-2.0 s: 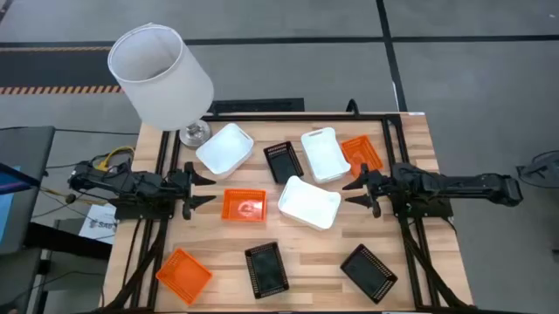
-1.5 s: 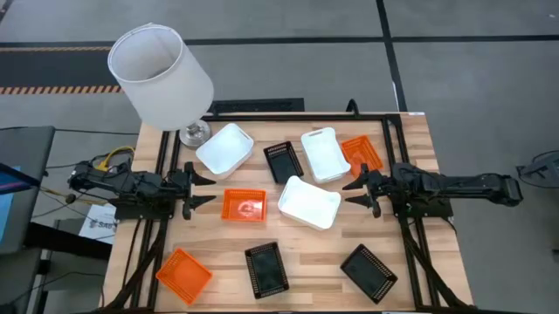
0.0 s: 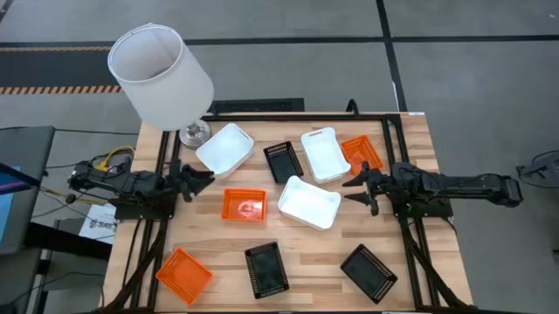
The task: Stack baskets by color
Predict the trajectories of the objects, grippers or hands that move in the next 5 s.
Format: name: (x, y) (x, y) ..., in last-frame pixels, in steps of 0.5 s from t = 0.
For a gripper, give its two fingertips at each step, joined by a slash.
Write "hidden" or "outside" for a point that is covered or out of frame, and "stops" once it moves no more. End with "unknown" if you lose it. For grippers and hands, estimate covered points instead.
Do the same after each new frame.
robot's left gripper: (213, 173)/(214, 179) (204, 156)/(199, 156) (195, 147)/(187, 147) (195, 148)/(187, 148) (195, 149)/(187, 150) (197, 150)/(189, 151) (198, 151)/(192, 153) stops
robot's right gripper: (344, 197)/(342, 186) (344, 196)/(342, 185) (344, 183)/(342, 184) (357, 160)/(350, 162) (341, 184)/(345, 181) (331, 161)/(340, 157) (333, 159)/(341, 154) (336, 157)/(344, 153) (323, 156)/(330, 153) (304, 161)/(311, 158) (321, 152)/(328, 149)

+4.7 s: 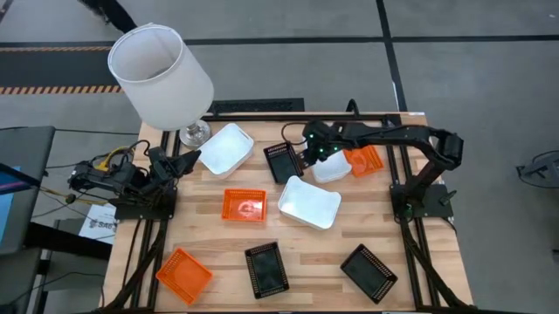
white plastic basket: (327, 156) (327, 156) (327, 156) (323, 157) (320, 158) (320, 156) (321, 159) (315, 186) (314, 199) stops
black plastic basket: (283, 162) (283, 162) (283, 162) (283, 162) (283, 162) (271, 166) (262, 168) stops
robot's right gripper: (302, 160)/(309, 157) (330, 150)/(337, 146) (334, 155)/(344, 150) (332, 156)/(341, 151) (331, 158)/(340, 153) (333, 159)/(334, 159) (329, 137)/(329, 137) (311, 177)/(311, 177) (315, 185)/(315, 185) (317, 188)/(317, 187) (316, 191)/(318, 186)

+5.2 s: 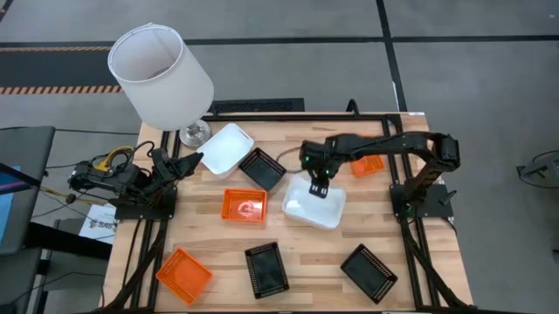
white plastic basket: (224, 150) (224, 150) (224, 150) (224, 150) (224, 150) (224, 150) (227, 150) (234, 150) (242, 150) (249, 150) (253, 149)
black plastic basket: (262, 168) (262, 168) (262, 168) (262, 168) (262, 168) (262, 168) (263, 169) (268, 171) (273, 174) (279, 176) (282, 177)
robot's left gripper: (203, 154)/(198, 155) (208, 157)/(206, 158) (207, 167)/(218, 172) (201, 171)/(213, 176) (207, 177)/(218, 181) (245, 185)/(253, 192) (220, 160)/(231, 166) (241, 166)/(251, 171) (263, 140)/(273, 146) (237, 112)/(249, 120) (199, 99)/(209, 105)
robot's right gripper: (314, 186)/(317, 178) (301, 159)/(306, 150) (305, 156)/(310, 147) (302, 157)/(307, 147) (302, 161)/(306, 151) (296, 161)/(300, 152) (294, 161)/(298, 152) (296, 165)/(300, 156) (291, 150)/(299, 144) (272, 147)/(281, 144) (263, 147)/(272, 144)

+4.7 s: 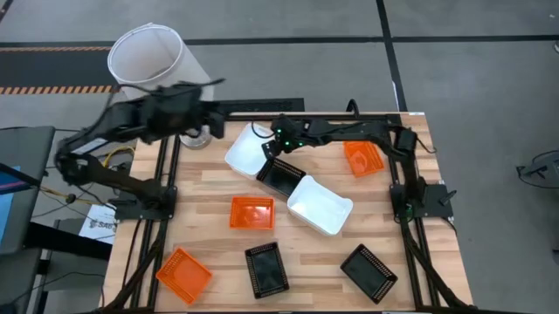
white plastic basket: (252, 150) (254, 148) (256, 146) (258, 145) (258, 145) (261, 142) (271, 121) (291, 133) (314, 174) (325, 196) (326, 196)
robot's left gripper: (218, 104)/(230, 110) (194, 98)/(205, 104) (195, 100)/(206, 107) (197, 108)/(209, 115) (197, 109)/(208, 116) (195, 109)/(207, 117) (194, 110)/(206, 117) (193, 108)/(205, 115) (189, 104)/(202, 110) (186, 102)/(199, 108) (184, 105)/(198, 110)
robot's right gripper: (267, 149)/(276, 146) (266, 144)/(275, 142) (278, 141)/(283, 135) (262, 166)/(262, 152) (257, 173)/(259, 159) (253, 171)/(254, 162) (253, 144)/(253, 144) (314, 166)/(314, 166) (357, 198)/(357, 198) stops

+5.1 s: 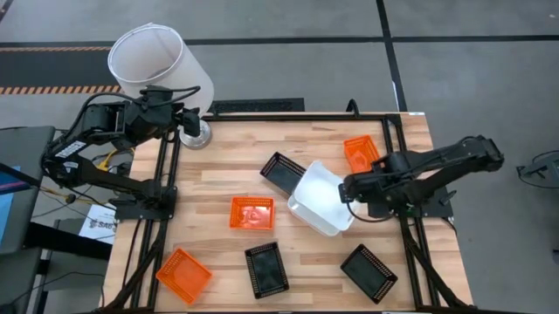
black plastic basket: (369, 273) (369, 273) (369, 273) (369, 273) (369, 273) (369, 273) (369, 273) (369, 273) (370, 272) (362, 249) (340, 195)
robot's right gripper: (359, 200)/(359, 200) (358, 203)/(358, 203) (357, 203)/(357, 203) (358, 205)/(357, 205) (352, 202)/(347, 201) (351, 201)/(337, 190) (363, 217)/(365, 202) (371, 257)/(379, 245) (368, 261)/(377, 249) (373, 259)/(373, 258) (344, 203)/(344, 203)

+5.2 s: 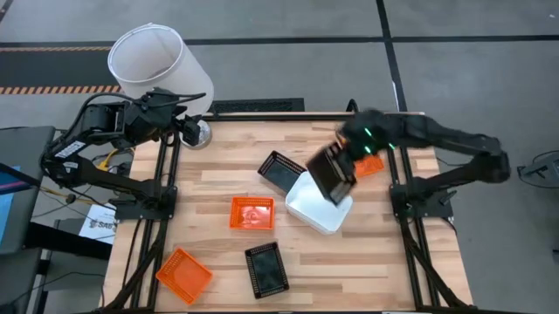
white plastic basket: (318, 202) (318, 202) (318, 202) (321, 205) (324, 207) (326, 208) (326, 208) (331, 212) stops
white plastic basket: (318, 204) (318, 204) (318, 204) (321, 206) (324, 209) (326, 210) (326, 210) (331, 213) stops
white plastic basket: (319, 201) (319, 201) (319, 201) (321, 204) (324, 206) (326, 208) (326, 208) (331, 211) stops
black plastic basket: (282, 172) (282, 172) (285, 170) (283, 175) (281, 180) stops
black plastic basket: (331, 174) (288, 146) (283, 160) (284, 163) (284, 165) (284, 168) (283, 173) (287, 178) (287, 182) (283, 182) (280, 182)
robot's right gripper: (330, 158)/(330, 158) (284, 134)/(284, 134) (276, 149)/(276, 149) (281, 156)/(281, 156) (282, 150)/(282, 150) (278, 159)/(278, 158) (279, 164)/(279, 164) (282, 168)/(282, 168) (280, 170)/(280, 170) stops

